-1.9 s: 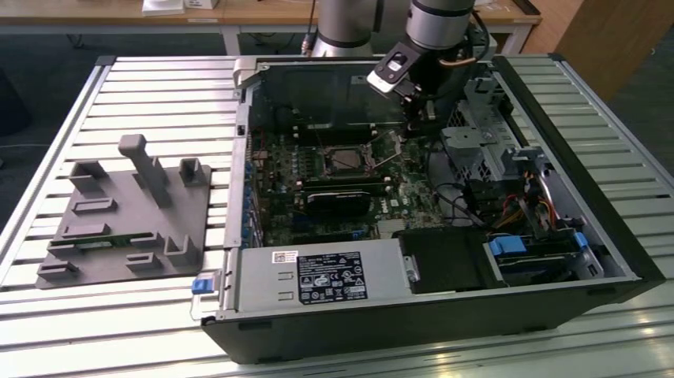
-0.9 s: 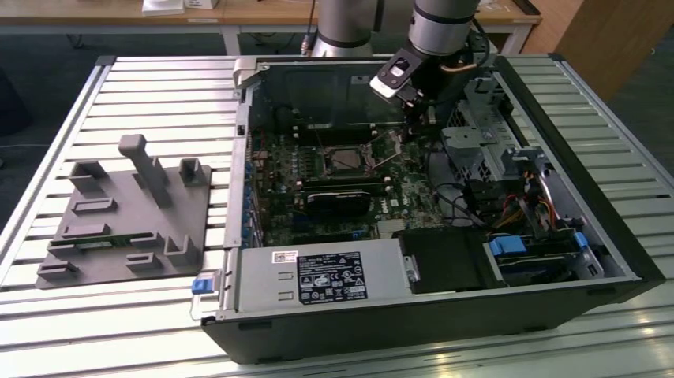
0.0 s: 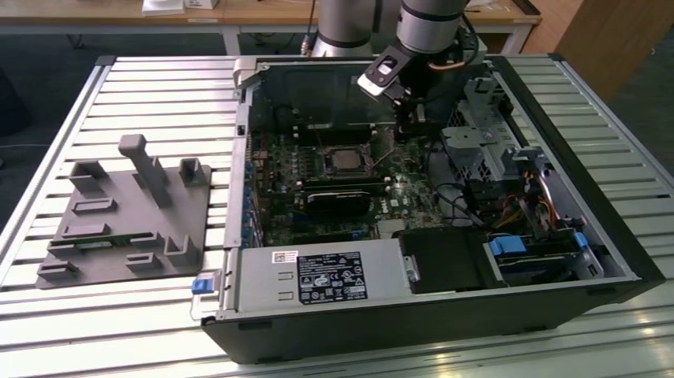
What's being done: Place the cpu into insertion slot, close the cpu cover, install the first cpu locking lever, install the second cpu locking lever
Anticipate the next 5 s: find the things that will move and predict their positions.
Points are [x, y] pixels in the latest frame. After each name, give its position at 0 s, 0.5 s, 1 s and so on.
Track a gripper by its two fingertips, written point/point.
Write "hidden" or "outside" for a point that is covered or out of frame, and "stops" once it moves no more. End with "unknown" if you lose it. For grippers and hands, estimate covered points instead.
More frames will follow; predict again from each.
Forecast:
first metal CPU locking lever: [384, 156] [378, 157] [372, 158] [366, 159] [359, 159] stops
gripper: [397, 145]/[397, 145] [388, 146]/[388, 145] [378, 146]/[378, 146] [370, 147]/[370, 146] [368, 148]/[368, 148] [366, 149]/[366, 149] [362, 150]/[362, 149] [357, 150]/[357, 150] [350, 150]/[350, 150] [346, 151]/[346, 150] [344, 151]/[344, 151]

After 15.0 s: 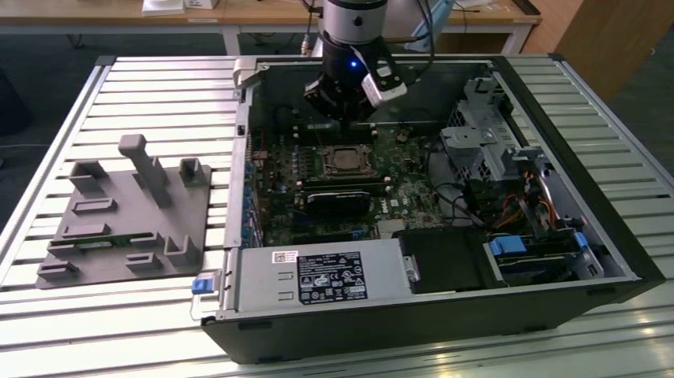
second metal CPU locking lever: [318, 134] [318, 134] [318, 134] [318, 134] [318, 134] [318, 134] [318, 134] [318, 134] [318, 134] [323, 133] [341, 139]
gripper: [342, 142]/[342, 142] [336, 142]/[336, 142] [329, 143]/[328, 143] [320, 143]/[319, 143] [311, 143]/[311, 143] [308, 141]/[307, 141] [306, 138]/[306, 138] [306, 135]/[305, 135] [309, 134]/[309, 134] [320, 133]/[319, 133] [331, 133]/[331, 133]

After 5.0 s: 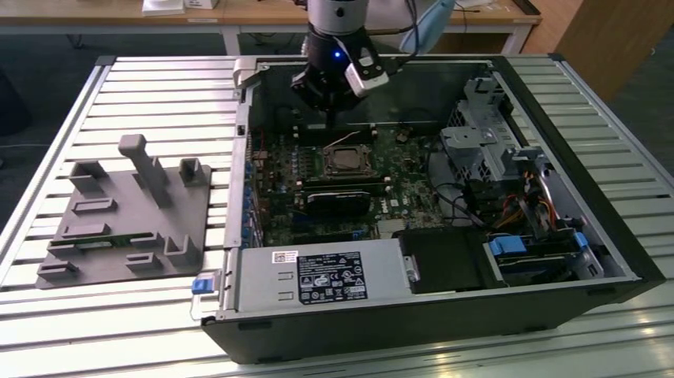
gripper: [331, 133]/[331, 133] [331, 131]/[331, 131] [332, 132]/[332, 132] [334, 134]/[334, 134] [337, 135]/[337, 135] [339, 137]/[339, 137] [340, 138]/[340, 138] [342, 139]/[341, 139] [344, 139]/[344, 139] stops

